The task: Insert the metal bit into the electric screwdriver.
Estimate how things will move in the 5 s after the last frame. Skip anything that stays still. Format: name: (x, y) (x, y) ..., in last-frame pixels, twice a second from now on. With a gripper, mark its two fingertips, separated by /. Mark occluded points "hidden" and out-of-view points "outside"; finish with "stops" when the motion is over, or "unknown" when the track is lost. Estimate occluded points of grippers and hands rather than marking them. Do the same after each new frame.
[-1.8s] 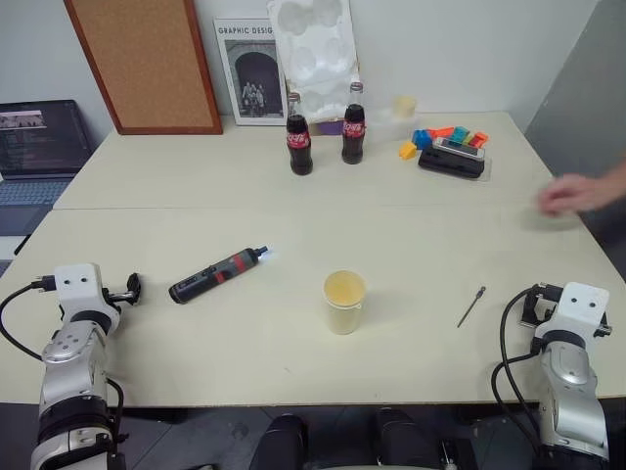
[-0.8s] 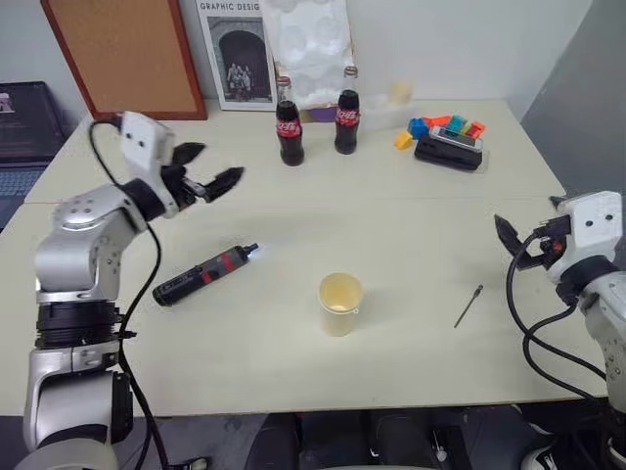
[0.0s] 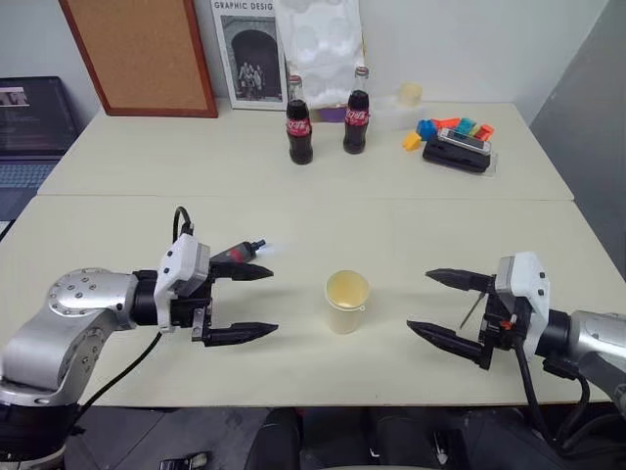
pale yellow plastic cup: (345, 302) (345, 302) (345, 302) (345, 304) (296, 261) (234, 207) (172, 153) (180, 182) (179, 193) (169, 193) (159, 195)
left gripper: (279, 326)/(275, 273) (324, 334)/(317, 281) (347, 328)/(338, 279) (356, 324)/(345, 285) (309, 280)/(294, 254) (249, 225)/(228, 212) (190, 170)/(162, 170) (200, 196)/(169, 196) (201, 208)/(166, 208) (190, 205)/(150, 205) (181, 206)/(138, 204)
right gripper: (406, 321)/(424, 273) (405, 340)/(425, 288) (410, 344)/(433, 295) (412, 339)/(438, 292) (390, 308)/(419, 263) (363, 270)/(395, 229) (335, 232)/(371, 195) (340, 234)/(376, 200) (342, 235)/(378, 203) (344, 234)/(380, 202) (348, 232)/(384, 202)

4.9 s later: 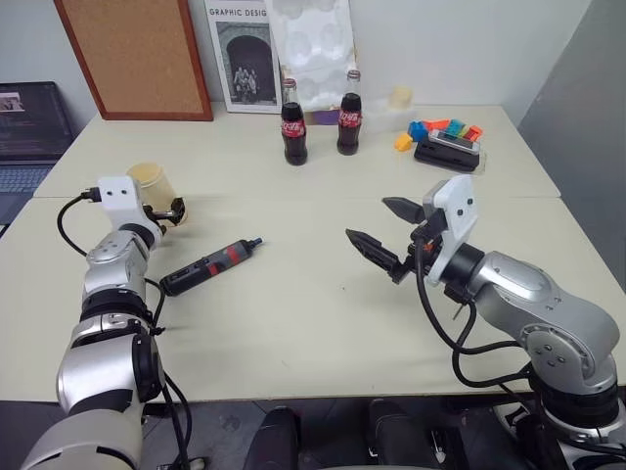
black and red electric screwdriver: (211, 266) (211, 266) (211, 266) (209, 267) (207, 268) (204, 269) (203, 269) (207, 267) (209, 263) (212, 261) (254, 245)
left gripper: (178, 205)/(135, 205) (192, 210)/(152, 199) (207, 214)/(168, 194) (223, 233)/(196, 203) (227, 242)/(210, 211) (231, 251)/(222, 221) (234, 261)/(226, 233) (245, 265)/(235, 237) (251, 262)/(241, 238) (253, 258)/(245, 240) (290, 234)/(281, 216)
right gripper: (345, 230)/(381, 200) (357, 240)/(392, 209) (368, 250)/(402, 218) (367, 261)/(400, 227) (349, 271)/(384, 236) (328, 281)/(363, 244) (301, 286)/(337, 246) (294, 287)/(332, 248) (292, 287)/(331, 250) (274, 293)/(317, 255) (287, 299)/(329, 263)

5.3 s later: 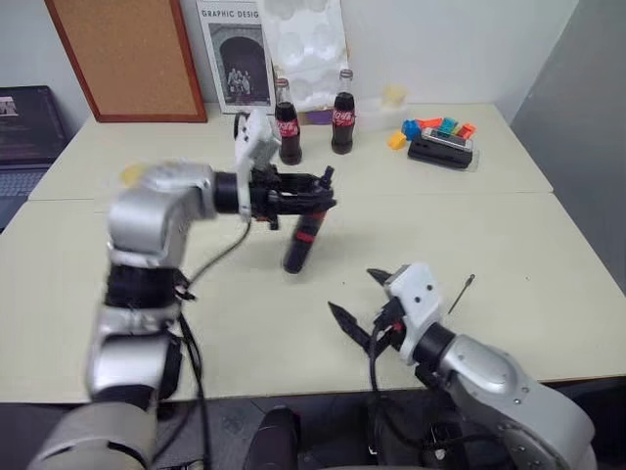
black and red electric screwdriver: (308, 222) (331, 246) stops
metal bit: (462, 295) hidden (465, 296) (461, 295) (461, 295) (457, 294) (448, 282) (442, 268) (437, 136) (408, 132) (374, 140)
left gripper: (337, 203)/(327, 182) (349, 226)/(334, 211) (355, 230)/(340, 214) (360, 226)/(346, 210) (356, 228)/(341, 211) (353, 229)/(339, 212) (353, 229)/(340, 212) (355, 228)/(341, 212) (352, 229)/(338, 212) (357, 228)/(343, 211) (358, 228)/(343, 211)
right gripper: (328, 302)/(366, 270) (402, 276)/(441, 255) (453, 284)/(471, 249) (492, 302)/(466, 262) (480, 310)/(446, 279) (471, 306)/(444, 284) (452, 288)/(441, 277) (437, 271)/(437, 266) (429, 146)/(432, 140) (403, 142)/(404, 137) (369, 148)/(371, 144)

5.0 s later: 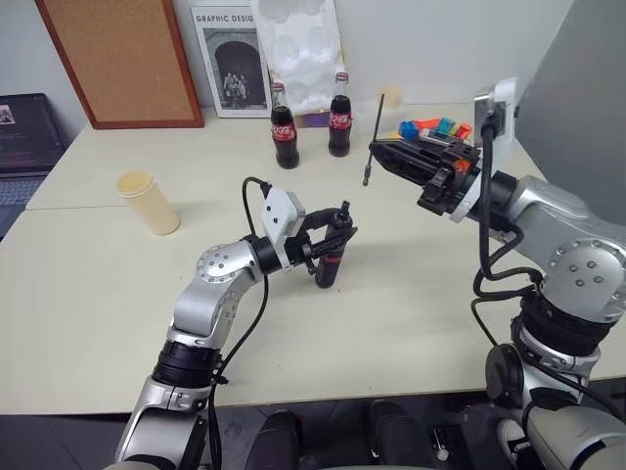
metal bit: (374, 140) (355, 151) (346, 157) (348, 164) (348, 168) stops
right gripper: (369, 148)/(371, 144) (350, 158)/(352, 154) (341, 164)/(343, 161) (343, 171)/(345, 167) (344, 174)/(346, 170) stops

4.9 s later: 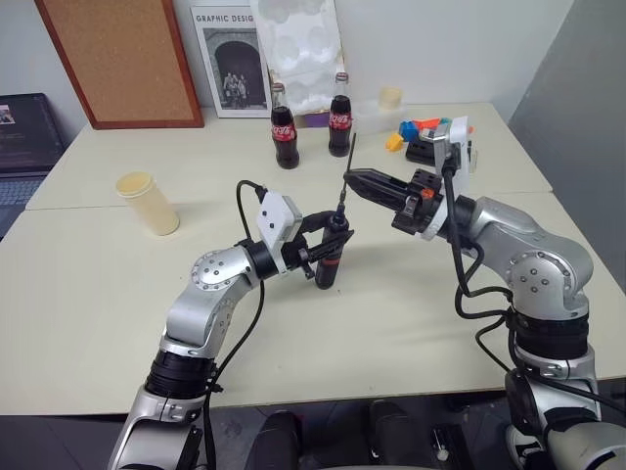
right gripper: (343, 177)/(345, 173) (341, 178)/(343, 174) (339, 177)/(341, 174) (339, 181)/(341, 178) (339, 185)/(341, 181) (340, 186)/(342, 182) (343, 186)/(345, 182) (346, 185)/(348, 181) (345, 188)/(347, 184) (341, 192)/(343, 188) (337, 200)/(341, 195)

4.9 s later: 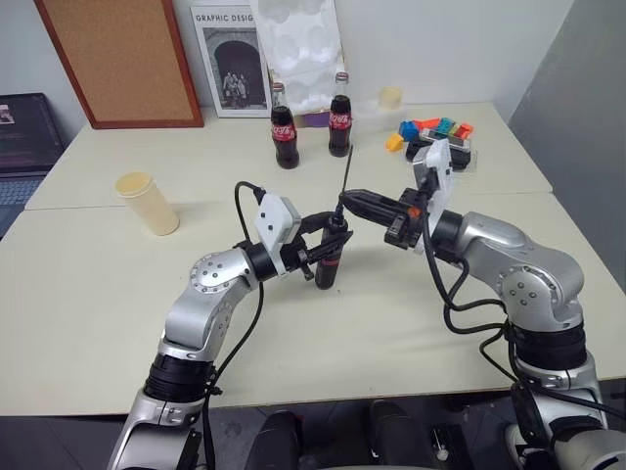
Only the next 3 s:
black and red electric screwdriver: (332, 249) (332, 249) (332, 249) (332, 248) (297, 226) (282, 230) (289, 243)
metal bit: (345, 181) (345, 181) (345, 181) (346, 178) (332, 159) (343, 200) (359, 241)
left gripper: (353, 232)/(339, 213) (353, 232)/(339, 214) (353, 232)/(339, 214) (353, 231)/(339, 213) (324, 213)/(314, 193) (315, 232)/(309, 211) (316, 247)/(313, 220)
right gripper: (338, 198)/(340, 194) (333, 210)/(342, 200) (328, 222)/(343, 206) (369, 210)/(395, 176) (397, 226)/(432, 188) (409, 263)/(446, 227) (410, 285)/(445, 248)

